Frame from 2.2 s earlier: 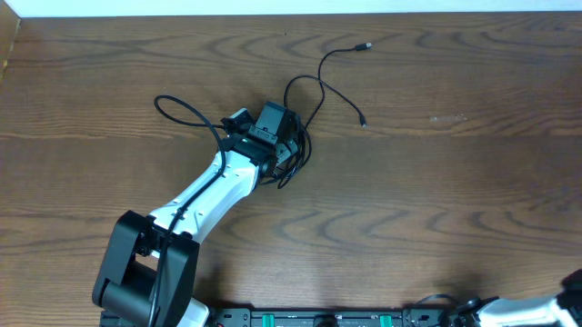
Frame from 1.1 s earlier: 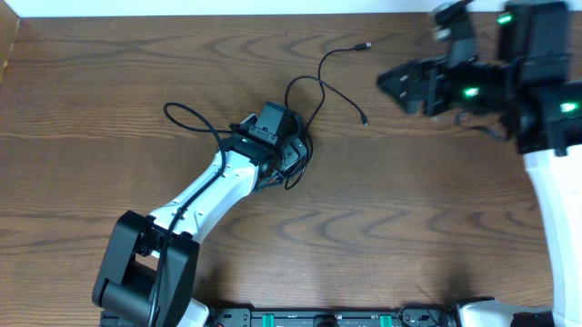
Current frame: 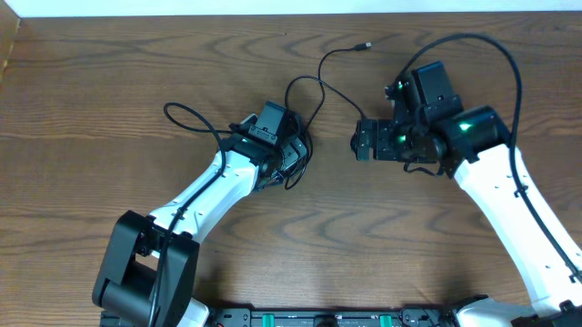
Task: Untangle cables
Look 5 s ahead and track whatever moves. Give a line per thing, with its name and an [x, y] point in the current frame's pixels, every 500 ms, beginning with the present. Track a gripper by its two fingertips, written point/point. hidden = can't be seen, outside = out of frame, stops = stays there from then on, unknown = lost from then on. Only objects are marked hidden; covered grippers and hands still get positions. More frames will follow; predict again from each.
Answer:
short black cable: [299, 134] [299, 134] [299, 134] [295, 139] [289, 152] [277, 164] stops
long coiled black cable: [292, 141] [292, 141] [292, 141] [292, 146] [290, 165] stops
robot's left gripper: [262, 174]/[294, 148] [262, 174]/[294, 148] [260, 174]/[292, 149] [254, 183]/[291, 164] [209, 157]/[248, 133] [235, 148]/[238, 146] [218, 174]/[251, 154] [230, 165]/[257, 159] [238, 157]/[257, 155] [239, 156]/[256, 155] [244, 159]/[253, 159]
robot's right gripper: [353, 142]/[398, 146] [352, 156]/[395, 162] [355, 174]/[394, 187] [354, 180]/[392, 193] [329, 163]/[358, 166] [318, 162]/[347, 160] [319, 168]/[354, 167] [321, 171]/[355, 170] stops

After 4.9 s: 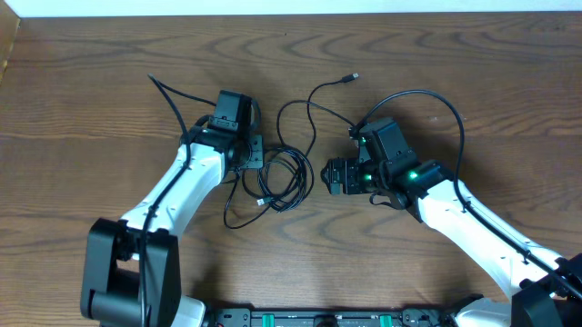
short black cable: [276, 165] [276, 165] [276, 163] [281, 160] [293, 155] [304, 146] [301, 127] [281, 123] [278, 124] [274, 124] [288, 122]
long coiled black cable: [289, 168] [289, 168] [287, 165] [291, 161] [302, 155] [313, 150] [318, 145] [302, 141] [301, 141] [296, 142] [403, 107]
robot's left gripper: [240, 156]/[256, 155] [248, 157]/[252, 157] [249, 153]/[250, 153] [256, 133]/[257, 133] [286, 121]/[288, 122] [319, 113]/[319, 113] [262, 89]/[263, 90] [241, 84]/[242, 84] [241, 84]/[242, 84] [242, 84]/[242, 85] [247, 86]/[247, 87]
robot's right gripper: [322, 174]/[357, 173] [322, 174]/[358, 173] [322, 174]/[359, 173] [321, 169]/[356, 168] [309, 161]/[344, 158] [316, 159]/[345, 160] [406, 149]/[430, 161] [366, 139]/[391, 143] [303, 159]/[324, 155] [304, 158]/[304, 158] [427, 119]/[427, 119]

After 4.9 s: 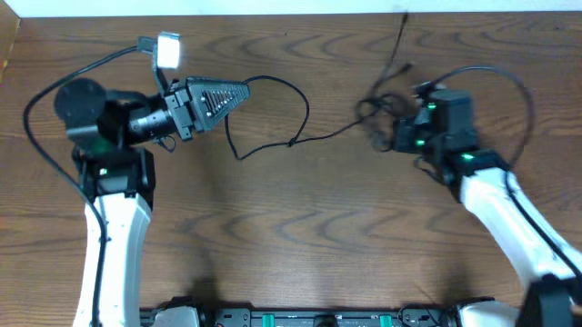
short black cable: [286, 125] [296, 106] [320, 147] [336, 177] [328, 187] [321, 190] [311, 190] [308, 190] stops
long coiled black cable: [387, 106] [467, 111] [470, 126] [464, 133] [438, 133] [422, 135] [414, 135] [411, 135] [407, 137] stops
robot's left gripper: [245, 86]/[245, 86] [207, 81]/[207, 81] [222, 99]/[222, 98] [266, 157]/[288, 145] [320, 156]/[348, 157] [337, 145]/[360, 152] [356, 156]/[379, 168] [357, 154]/[380, 166] [365, 159]/[386, 171] [363, 165]/[382, 176] [369, 167]/[378, 172]
robot's right gripper: [400, 123]/[400, 123] [484, 121]/[484, 121] [482, 117]/[482, 117] [461, 132]/[461, 132] [429, 126]/[429, 126] [406, 125]/[406, 125] [402, 129]/[402, 129] stops

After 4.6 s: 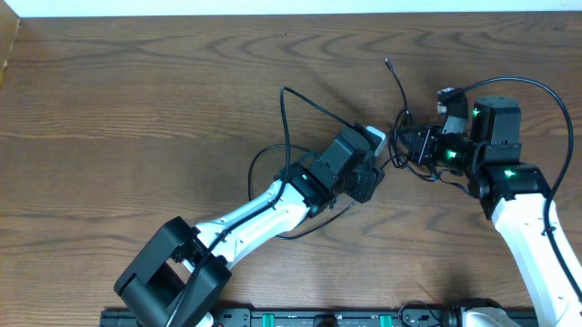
short black cable: [308, 190] [306, 188] [304, 187] [283, 154] [262, 153] [262, 160] [266, 166] [271, 171] [273, 172] stops
long coiled black cable: [406, 137] [405, 138] [405, 138] [418, 142] [422, 144] [423, 150] [422, 156] [422, 162] stops
robot's left gripper: [364, 165]/[382, 176] [371, 168]/[376, 171] [370, 163]/[372, 164] [308, 100]/[310, 100] [260, 112]/[262, 112] [269, 123]/[271, 123] [279, 132]/[280, 132] [260, 138]/[300, 135] stops
robot's right gripper: [401, 133]/[401, 133] [401, 133]/[401, 133] [403, 134]/[403, 134] [438, 151]/[438, 151] [445, 157]/[445, 157] [443, 153]/[446, 154] [422, 135]/[456, 147] [389, 138]/[426, 153] [395, 143]/[436, 159] [389, 144]/[429, 156] [386, 153]/[411, 159]

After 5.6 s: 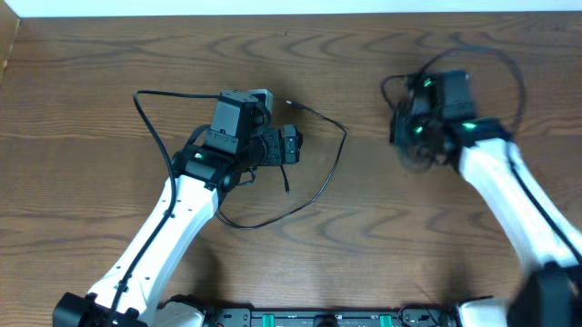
long coiled black cable: [414, 136] [431, 98] [435, 94] hidden hidden [577, 32] [578, 62] [577, 65] hidden [579, 71] [579, 71]
robot's right gripper: [394, 122]/[394, 122] [413, 100]/[413, 100] [433, 73]/[433, 73] outside outside outside outside [566, 59]/outside [457, 41]/[492, 57] [453, 55]/[491, 71] [422, 76]/[462, 88]

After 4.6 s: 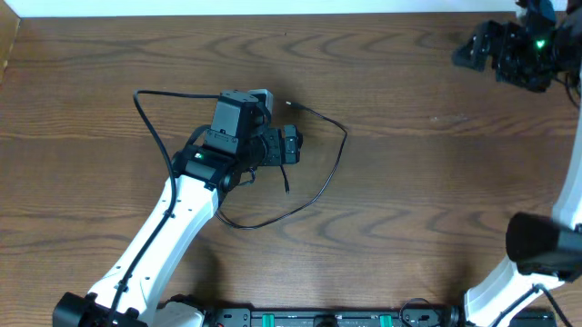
short black cable: [276, 174] [276, 174] [276, 174] [276, 174] [276, 174] [276, 174] [276, 174] [268, 171] [256, 167] [252, 166] [249, 167]
robot's left gripper: [259, 141]/[300, 139] [259, 141]/[300, 139] [204, 142]/[245, 128] [161, 164]/[201, 140] stops
robot's right gripper: [455, 58]/[494, 75] [406, 80]/[448, 89] [360, 100]/[405, 99] [321, 145]/[367, 147] [282, 189]/[320, 184] [297, 173]/[344, 177] [304, 165]/[337, 171] [293, 163]/[312, 165] [272, 172]/[303, 166] [265, 180]/[291, 171] [278, 172]/[278, 172]

